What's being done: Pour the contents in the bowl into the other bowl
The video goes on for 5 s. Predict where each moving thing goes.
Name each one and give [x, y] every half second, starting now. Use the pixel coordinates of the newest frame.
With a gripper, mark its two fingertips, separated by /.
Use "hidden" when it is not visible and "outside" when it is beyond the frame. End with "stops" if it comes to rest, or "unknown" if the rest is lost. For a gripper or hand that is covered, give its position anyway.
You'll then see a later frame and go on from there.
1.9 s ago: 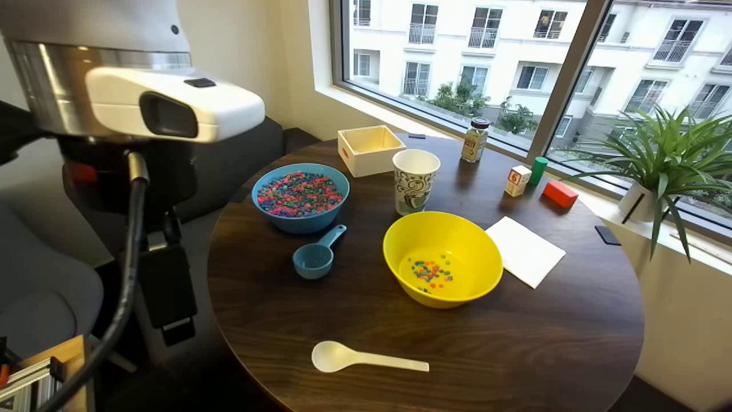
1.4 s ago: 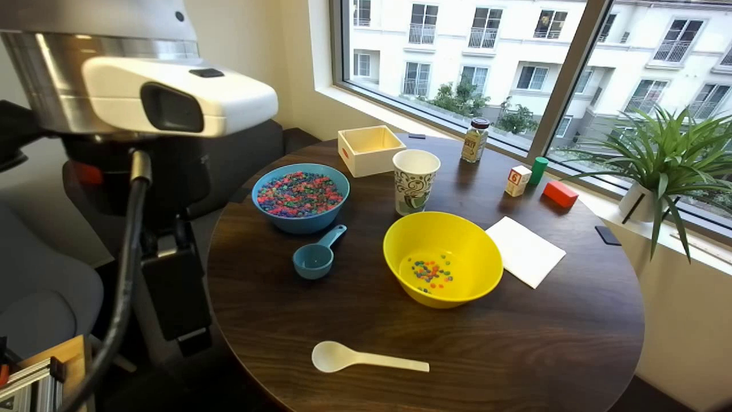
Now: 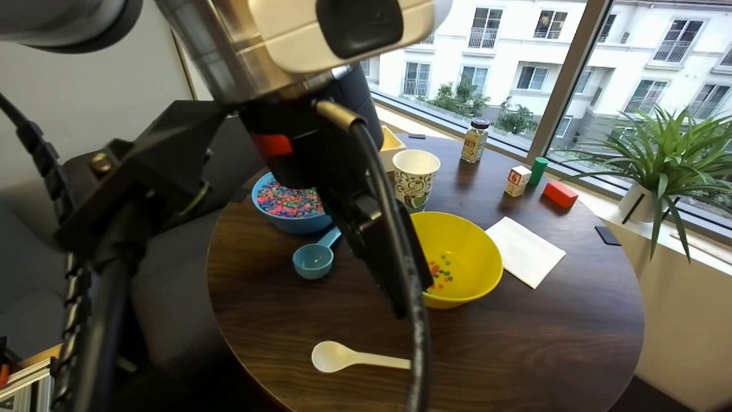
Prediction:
yellow bowl: [443, 259] [443, 259] [443, 259] [443, 259] [443, 259] [443, 259] [448, 254] [455, 246] [455, 241] [453, 237] [444, 226]
gripper: [410, 308]/[363, 250] [479, 277]/[426, 224] [495, 273]/[446, 224] [510, 288]/[461, 239] [517, 301]/[467, 253] [512, 301]/[469, 260] [500, 290]/[483, 273] [501, 278]/[496, 274] [502, 264]/[499, 261] [502, 258]/[499, 255] [500, 238]/[496, 235]

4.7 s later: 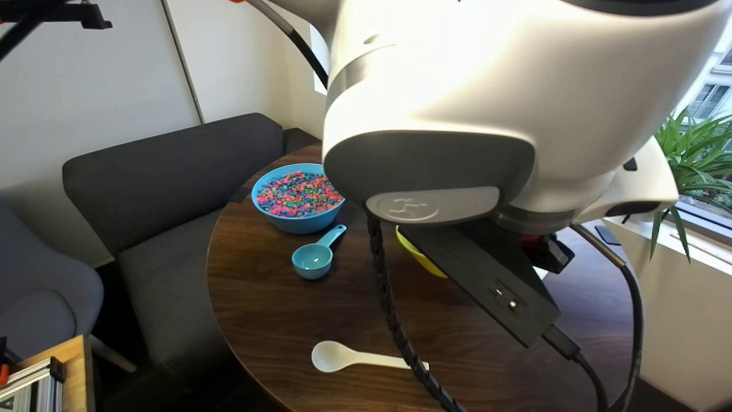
yellow bowl: [452, 236] [427, 216] [386, 194] [353, 185] [335, 178] [329, 174] [328, 170] [323, 161] [316, 145] [314, 135] [319, 125]
gripper: [503, 252]/[500, 249] [487, 220]/[483, 218] [440, 192]/[436, 190] [403, 177]/[400, 176] [379, 159]/[376, 158] [365, 148]/[362, 148] [367, 149]/[363, 149] [364, 124]/[361, 125] [350, 108]/[347, 110] [345, 91]/[342, 93] [345, 77]/[343, 80]

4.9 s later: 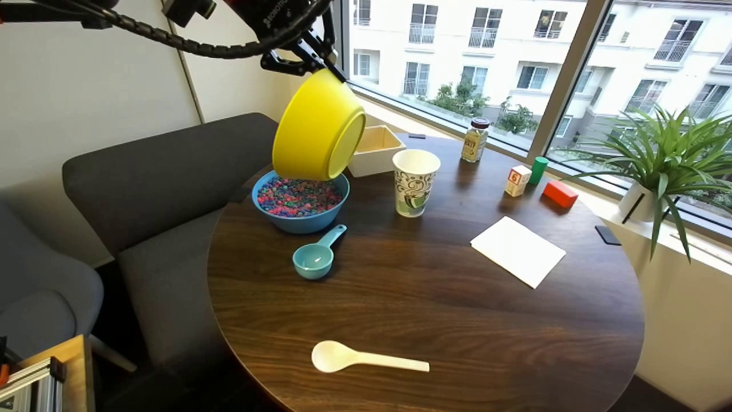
yellow bowl: [318, 126] [320, 122] [318, 126] [319, 122] [315, 119] [312, 116] [310, 112] [312, 108] [312, 100] [313, 93] [313, 91]
gripper: [345, 80]/[343, 83] [343, 73]/[340, 76] [338, 77]/[336, 80] [336, 72]/[334, 75] [336, 69]/[334, 73] [324, 65]/[323, 68] [320, 58]/[319, 62] [320, 54]/[319, 57] [324, 44]/[322, 48] [330, 36]/[328, 39] [341, 41]/[338, 44]

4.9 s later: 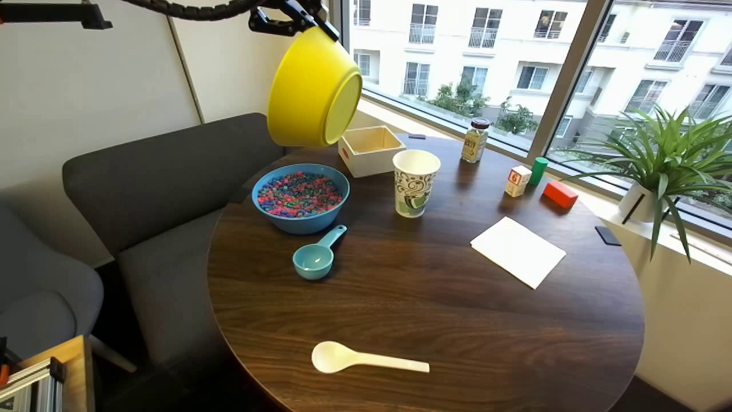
yellow bowl: [313, 89] [311, 97] [309, 103] [330, 116] [352, 138] [371, 169] [379, 182] [388, 195] [416, 223] [438, 244] [447, 252]
gripper: [338, 38]/[336, 41] [344, 54]/[341, 56] [344, 63]/[341, 65] [359, 76]/[356, 76] [399, 129]/[396, 127] [414, 184]/[411, 181] [419, 198]/[416, 194] [422, 215]/[419, 212] [441, 259]/[439, 255] [449, 284]/[449, 280] [450, 295]/[450, 291]

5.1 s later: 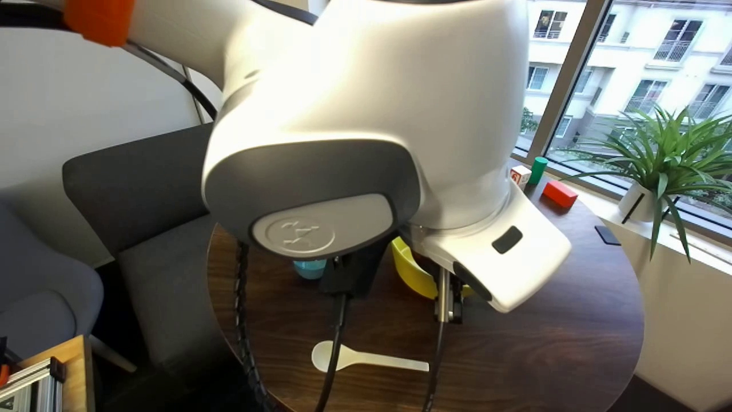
gripper: [451, 295]/[451, 291] [458, 295]/[458, 291] [459, 295]/[459, 291] [459, 299]/[459, 289] [457, 317]/[457, 279] [467, 314]/[465, 251] [472, 293]/[470, 229] [459, 267]/[463, 206] [425, 236]/[434, 180] [413, 206]/[420, 153] [412, 207]/[419, 153]

